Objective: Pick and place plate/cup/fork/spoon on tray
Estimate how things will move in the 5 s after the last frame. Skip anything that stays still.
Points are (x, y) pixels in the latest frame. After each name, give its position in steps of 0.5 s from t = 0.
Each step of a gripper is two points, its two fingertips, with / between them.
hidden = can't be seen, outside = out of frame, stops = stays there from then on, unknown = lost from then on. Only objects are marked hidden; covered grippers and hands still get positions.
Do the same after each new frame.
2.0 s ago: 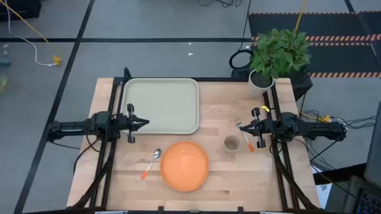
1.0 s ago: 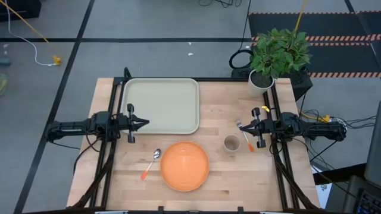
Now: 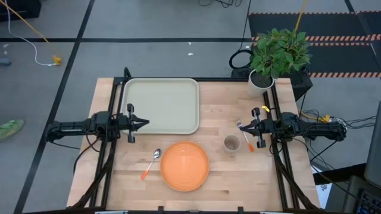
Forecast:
beige cup: (232, 144) (232, 144) (232, 144) (232, 144) (232, 144) (232, 144) (232, 144) (232, 144) (231, 144) (224, 142) (211, 131)
robot's right gripper: (240, 130)/(240, 130) (240, 130)/(240, 130) (249, 125)/(249, 125) (245, 122)/(245, 122) (238, 131)/(238, 131) (239, 149)/(239, 149) (235, 154)/(234, 149) (233, 154)/(232, 148) (232, 152)/(232, 151) (226, 149)/(226, 149) (215, 138)/(215, 138)

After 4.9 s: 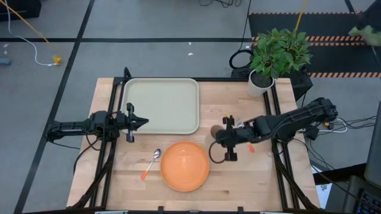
beige cup: (214, 135) (202, 117) (191, 97) (188, 85) (186, 77) hidden hidden hidden hidden (189, 83) (189, 83)
robot's left gripper: (149, 120)/(149, 121) (149, 120)/(149, 121) (149, 120)/(149, 121) (149, 121)/(149, 122) (147, 118)/(147, 119) (147, 113)/(147, 115) (154, 114)/(155, 115) (156, 114)/(156, 115) (155, 112)/(155, 113) (156, 108)/(156, 109) (173, 130)/(173, 136)
robot's right gripper: (217, 141)/(217, 141) (207, 124)/(207, 124) (193, 104)/(193, 104) (183, 86)/(183, 86) (187, 83)/(187, 83) (188, 86)/(188, 86) (191, 87)/(191, 86) (189, 86)/(189, 84) (186, 86)/(187, 82) (191, 97)/(192, 91) (208, 129)/(209, 122)

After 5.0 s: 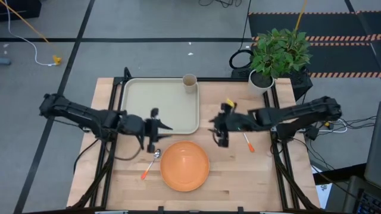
orange plate: (185, 166) (185, 166) (185, 166) (185, 166) (185, 166) (189, 166) (184, 146) (176, 122) (170, 111) (164, 107) (166, 106)
robot's left gripper: (173, 130)/(173, 136) (176, 168)/(173, 176) (172, 186)/(168, 192) (171, 184)/(167, 190) (170, 186)/(170, 186) (172, 184)/(172, 184) (168, 167)/(168, 167) (166, 145)/(166, 145) (164, 133)/(164, 133) (164, 127)/(164, 128) (166, 125)/(166, 125)
robot's right gripper: (208, 129)/(209, 122) (215, 148)/(216, 142) (218, 157)/(218, 150) (218, 155)/(218, 149) (218, 155)/(218, 149) (218, 155)/(218, 149) (218, 155)/(218, 149) (218, 155)/(218, 148) (216, 150)/(217, 144) stops

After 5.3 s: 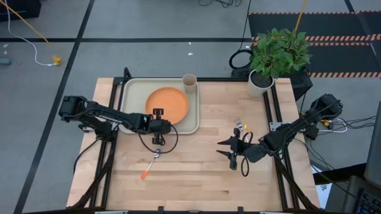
fork with orange handle: (245, 136) (245, 136) (245, 136) (245, 136) (245, 136) (245, 136) (245, 136) (245, 136) (244, 135) (242, 134) (236, 130)
robot's left gripper: (166, 125)/(166, 125) (167, 124)/(167, 125) (169, 124)/(169, 126) (170, 125)/(170, 127) (172, 128)/(172, 130) (176, 134)/(176, 136) (176, 134)/(176, 136) (177, 134)/(177, 136) stops
robot's right gripper: (216, 150)/(217, 144) (216, 150)/(217, 144) (216, 150)/(217, 144) (218, 148)/(220, 141) (228, 141)/(231, 136) (239, 133)/(243, 129) (243, 131)/(248, 128) (240, 130)/(244, 127) (240, 132)/(244, 128) (241, 131)/(243, 130) (238, 129)/(238, 129)

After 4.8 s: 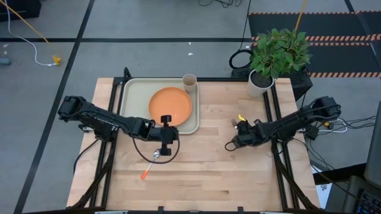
fork with orange handle: (240, 133) (229, 125) (216, 116) (214, 114) (208, 119) (206, 119) (206, 121) (205, 123) (202, 126) stops
robot's left gripper: (178, 134)/(178, 136) (185, 134)/(185, 136) (192, 126)/(193, 133) (201, 123)/(204, 133) (206, 123)/(209, 133) (207, 124)/(209, 132) (208, 127)/(208, 129) (207, 128)/(207, 128) (202, 129)/(202, 129) stops
robot's right gripper: (241, 130)/(241, 130) (228, 125)/(228, 125) (215, 114)/(215, 114) (214, 112)/(214, 112) (207, 118)/(207, 118) (205, 118)/(206, 118) (205, 119)/(205, 118) (205, 120)/(205, 119) (203, 125)/(204, 121) (201, 129)/(201, 126) (201, 129)/(201, 127)

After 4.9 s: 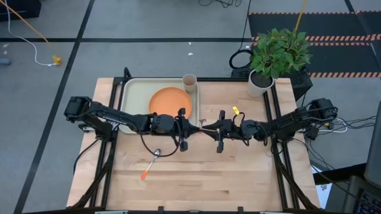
fork with orange handle: (201, 126) (201, 126) (199, 123) (199, 121) (198, 118) stops
robot's left gripper: (201, 129)/(201, 129) (201, 130)/(201, 130) (200, 128)/(200, 132) (193, 121)/(194, 127) (195, 114)/(198, 119) (197, 111)/(200, 116) (200, 110)/(203, 115) stops
robot's right gripper: (201, 129)/(201, 127) (199, 128)/(199, 128) (199, 126)/(199, 126) (202, 119)/(202, 119) (200, 120)/(200, 120) (202, 116)/(202, 116) stops

